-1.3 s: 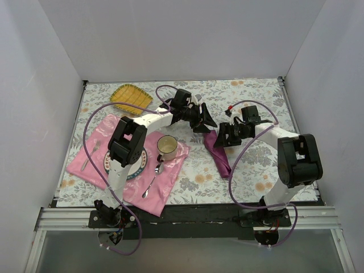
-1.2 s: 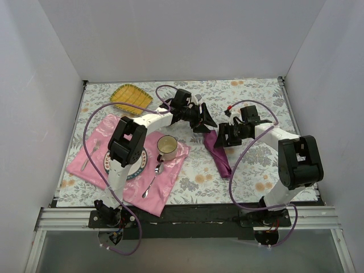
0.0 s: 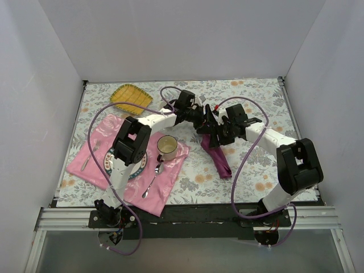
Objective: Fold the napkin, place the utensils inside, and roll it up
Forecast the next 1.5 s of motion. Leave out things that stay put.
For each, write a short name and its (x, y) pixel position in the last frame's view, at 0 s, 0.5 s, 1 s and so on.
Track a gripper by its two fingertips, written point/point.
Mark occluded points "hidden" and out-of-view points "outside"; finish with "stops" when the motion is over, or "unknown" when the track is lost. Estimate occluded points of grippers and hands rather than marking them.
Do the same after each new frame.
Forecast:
robot's left gripper: (214, 133)/(220, 128) (211, 139)/(218, 135) (212, 136)/(219, 131) (209, 132)/(217, 128)
robot's right gripper: (209, 146)/(217, 144) (212, 156)/(215, 155) (213, 152)/(216, 151) (215, 157)/(220, 156)

